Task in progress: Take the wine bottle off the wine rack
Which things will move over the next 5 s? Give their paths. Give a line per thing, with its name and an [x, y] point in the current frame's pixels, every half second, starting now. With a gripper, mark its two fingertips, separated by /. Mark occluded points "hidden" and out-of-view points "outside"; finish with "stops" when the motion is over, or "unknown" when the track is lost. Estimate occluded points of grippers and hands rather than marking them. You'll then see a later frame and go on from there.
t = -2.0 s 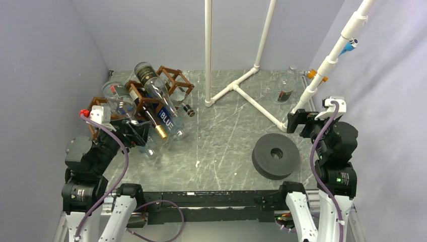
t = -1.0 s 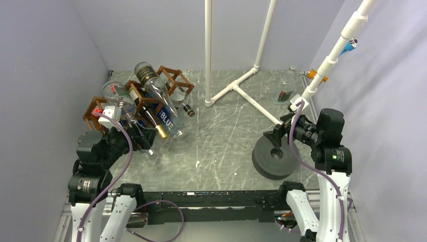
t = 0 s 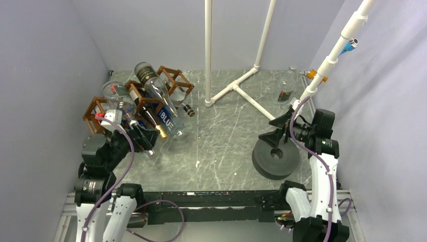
robot's left gripper: [141, 130]/[159, 130] [141, 117]/[159, 116] [136, 118]/[155, 116] [132, 125]/[152, 123] [138, 120]/[156, 118] [125, 109]/[143, 100] [120, 121]/[136, 110] [125, 121]/[138, 113] [125, 121]/[136, 115] [127, 119]/[134, 115] [126, 124]/[133, 122]
robot's right gripper: [259, 135]/[269, 122] [258, 135]/[266, 121] [254, 137]/[262, 122] [266, 135]/[275, 122] [269, 135]/[280, 123] [261, 137]/[270, 124] stops

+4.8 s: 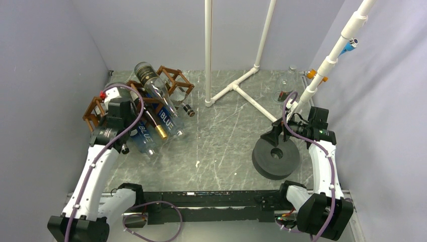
clear glass bottle with dark and red label: [121, 102] [121, 101] [121, 100] [121, 98] [125, 96] [131, 94] [140, 92] [156, 90] [172, 89] [194, 94] [209, 105]
robot's left gripper: [127, 123]/[133, 119] [124, 124]/[131, 121] [124, 124]/[131, 121] [124, 123]/[131, 120] [127, 121]/[134, 118] [132, 118]/[139, 115] [141, 115]/[147, 113] [154, 113]/[161, 111] [169, 112]/[176, 111] [188, 117]/[195, 118] [201, 126]/[207, 127]

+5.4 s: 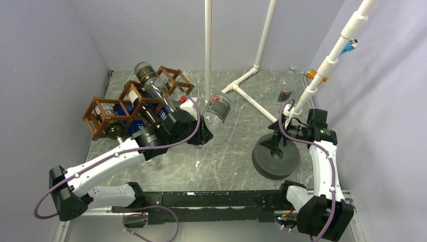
clear glass bottle with dark and red label: [215, 114] [217, 123] [218, 130] [221, 139] [226, 144] [229, 147] [229, 146] [229, 145] [230, 143] [229, 141] [227, 140]
robot's left gripper: [206, 134]/[212, 135] [208, 142]/[214, 142] [210, 147]/[216, 147] [214, 155]/[219, 154] [219, 160]/[225, 158] [222, 159]/[229, 158] [222, 157]/[228, 156] [226, 154]/[236, 151] [226, 150]/[239, 147] [228, 144]/[241, 142] [224, 140]/[237, 141]
robot's right gripper: [260, 142]/[268, 127] [260, 147]/[266, 129] [257, 151]/[259, 130] [250, 156]/[248, 134] [241, 156]/[237, 135] [236, 157]/[232, 136] [234, 154]/[231, 134] [234, 153]/[231, 133] [234, 151]/[232, 132] [238, 153]/[236, 135] [241, 157]/[240, 140]

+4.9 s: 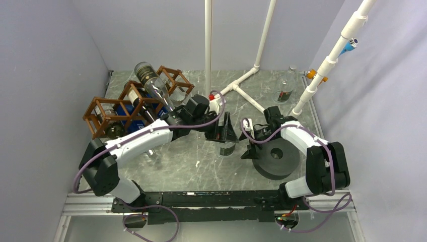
clear glass bottle with dark and red label: [227, 140] [225, 140] [225, 140] [225, 140] [225, 140] [225, 140] [225, 140] [229, 135] [236, 119] [242, 101] [245, 89]
robot's left gripper: [225, 141]/[238, 141] [210, 131]/[224, 136] [188, 124]/[204, 132] [167, 129]/[184, 135] [158, 131]/[176, 136] stops
robot's right gripper: [241, 158]/[239, 140] [244, 155]/[243, 136] [242, 145]/[238, 124] [231, 143]/[226, 123] [224, 143]/[221, 126] [224, 139]/[222, 126] [224, 137]/[222, 130] [227, 132]/[226, 125] [234, 111]/[236, 105] [238, 92]/[242, 87] [243, 78]/[248, 74]

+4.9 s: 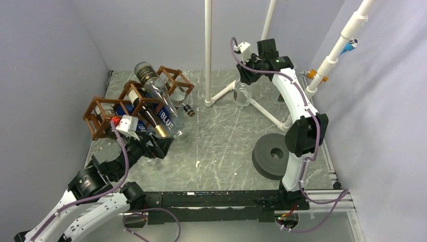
clear glass bottle with dark and red label: [244, 90] [248, 85] [251, 82] [254, 79] stops
robot's left gripper: [155, 132]/[173, 137] [154, 132]/[172, 136] [154, 132]/[172, 136] [154, 132]/[173, 135] [155, 132]/[174, 135] [155, 132]/[174, 135] [154, 132]/[173, 135] [154, 132]/[173, 136] [156, 132]/[174, 136] [156, 127]/[175, 131] [154, 116]/[175, 118]
robot's right gripper: [241, 80]/[246, 76] [248, 73]/[253, 69] [252, 68]/[257, 66] [252, 68]/[258, 67] [254, 67]/[260, 66] [251, 59]/[265, 55] [253, 48]/[269, 43] [249, 57]/[265, 49] [246, 75]/[260, 65] [245, 95]/[257, 83] [244, 118]/[253, 105]

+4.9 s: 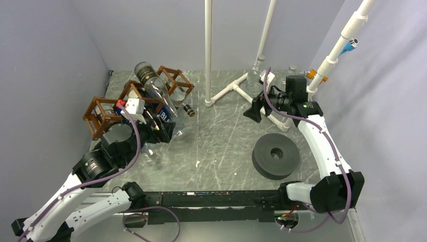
robot's left gripper: [154, 119]/[175, 122] [152, 109]/[173, 109] [155, 106]/[175, 104] [156, 107]/[176, 102] [158, 107]/[177, 100] [157, 110]/[173, 102] [158, 109]/[173, 101] [159, 109]/[173, 101] [164, 107]/[171, 103] [164, 109]/[172, 106] [163, 113]/[171, 111]
robot's right gripper: [244, 113]/[253, 100] [244, 127]/[251, 114] [244, 129]/[251, 116] stops

